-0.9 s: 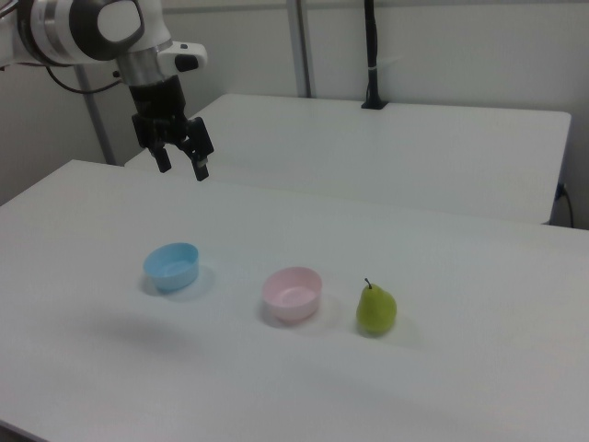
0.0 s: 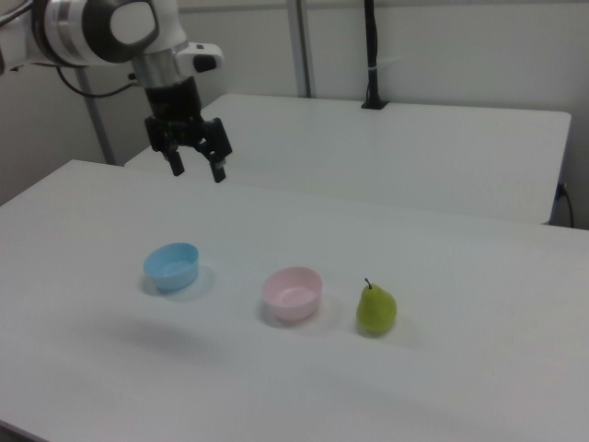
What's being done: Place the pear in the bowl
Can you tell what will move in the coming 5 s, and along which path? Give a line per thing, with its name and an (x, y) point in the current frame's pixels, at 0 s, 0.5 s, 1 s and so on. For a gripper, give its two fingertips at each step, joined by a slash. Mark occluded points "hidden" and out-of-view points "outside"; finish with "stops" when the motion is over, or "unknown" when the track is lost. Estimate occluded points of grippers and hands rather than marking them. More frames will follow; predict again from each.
green pear: (376, 309) (376, 309) (376, 309) (376, 309) (377, 309) (380, 304) (384, 299) (331, 261) (291, 258) (283, 267) (287, 276)
gripper: (220, 180)/(182, 175) (296, 206)/(254, 200) (372, 256)/(328, 246) (395, 292)/(352, 282) (404, 312)/(364, 304) (400, 313)/(371, 307) (401, 305)/(371, 299) (352, 266)/(323, 261) (296, 259)/(271, 254) (297, 278)/(273, 273) (302, 286)/(278, 280)

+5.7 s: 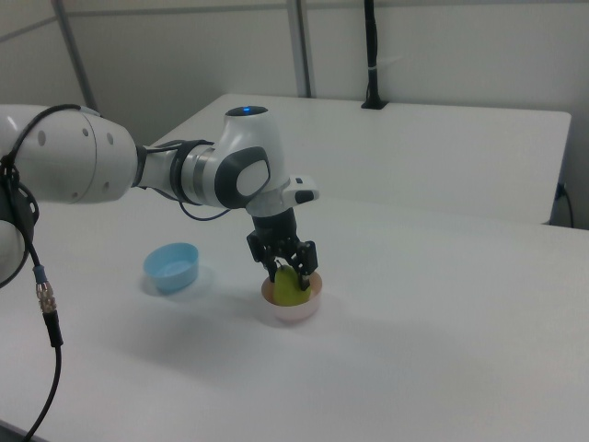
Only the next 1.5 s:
gripper: (306, 288)/(278, 281) (305, 257)/(269, 249) (266, 210)/(229, 206) (216, 179)/(178, 174)

